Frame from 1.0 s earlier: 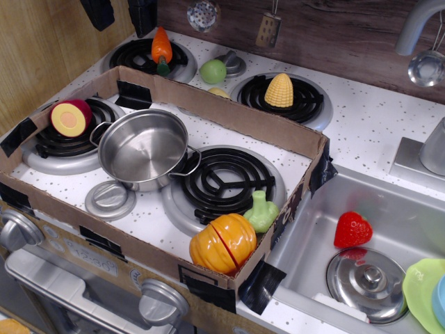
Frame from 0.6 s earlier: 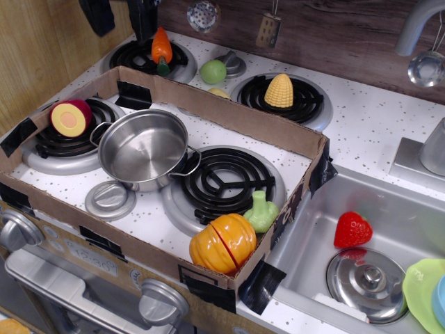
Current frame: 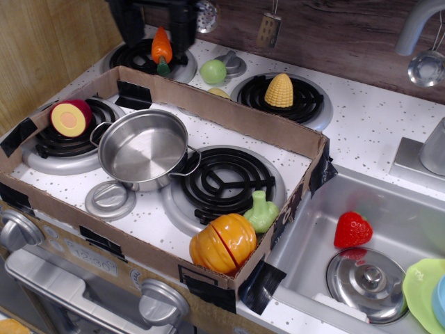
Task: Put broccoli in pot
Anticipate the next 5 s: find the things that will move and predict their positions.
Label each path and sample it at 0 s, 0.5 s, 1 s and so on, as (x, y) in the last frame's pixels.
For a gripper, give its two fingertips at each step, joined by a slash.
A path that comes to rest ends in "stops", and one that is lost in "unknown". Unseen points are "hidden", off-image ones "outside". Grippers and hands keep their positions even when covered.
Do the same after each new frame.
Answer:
green toy broccoli: (261, 214) (261, 214) (261, 214) (261, 214) (261, 214) (261, 214) (260, 214) (259, 215) (254, 220) (240, 210) (216, 158)
orange toy pumpkin: (223, 245) (223, 245) (223, 245) (223, 245) (223, 245) (223, 245) (222, 245) (219, 244) (207, 241) (197, 235) (194, 230)
black robot gripper: (133, 46)/(180, 56) (172, 81)/(230, 96) (180, 109)/(242, 123) (184, 138)/(245, 151) (198, 152)/(258, 168) (201, 178)/(258, 192) (207, 186)/(263, 200) (217, 196)/(268, 208) (243, 209)/(269, 216) (234, 200)/(253, 205) (212, 148)/(229, 152)

